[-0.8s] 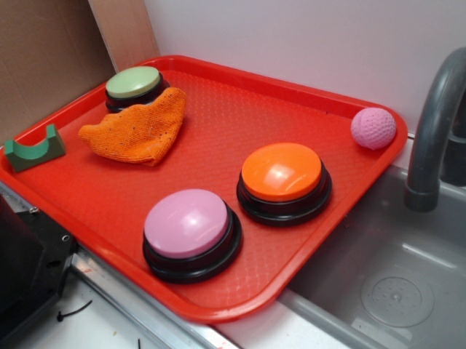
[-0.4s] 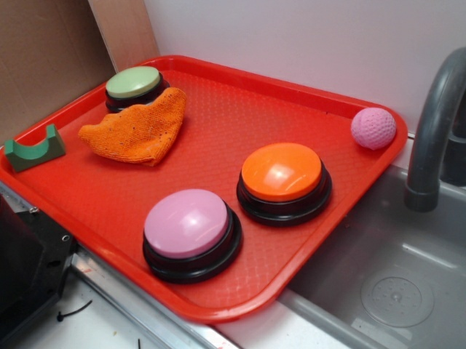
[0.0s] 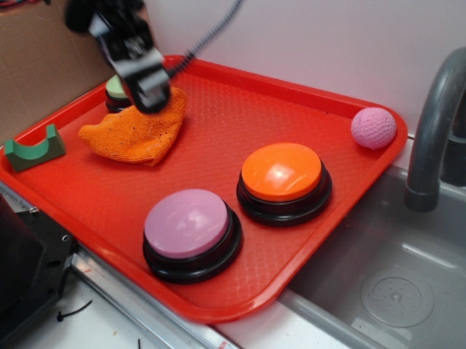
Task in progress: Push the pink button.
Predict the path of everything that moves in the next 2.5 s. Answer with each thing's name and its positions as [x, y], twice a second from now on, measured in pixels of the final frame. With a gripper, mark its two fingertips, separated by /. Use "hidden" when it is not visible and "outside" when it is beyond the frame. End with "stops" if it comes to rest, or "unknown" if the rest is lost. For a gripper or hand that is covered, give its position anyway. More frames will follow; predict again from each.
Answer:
robot's right gripper: [130, 65]/[155, 94] [211, 168]/[218, 213] [213, 210]/[214, 257] [179, 182]/[180, 232] [154, 149]/[158, 196] [140, 123]/[147, 160]

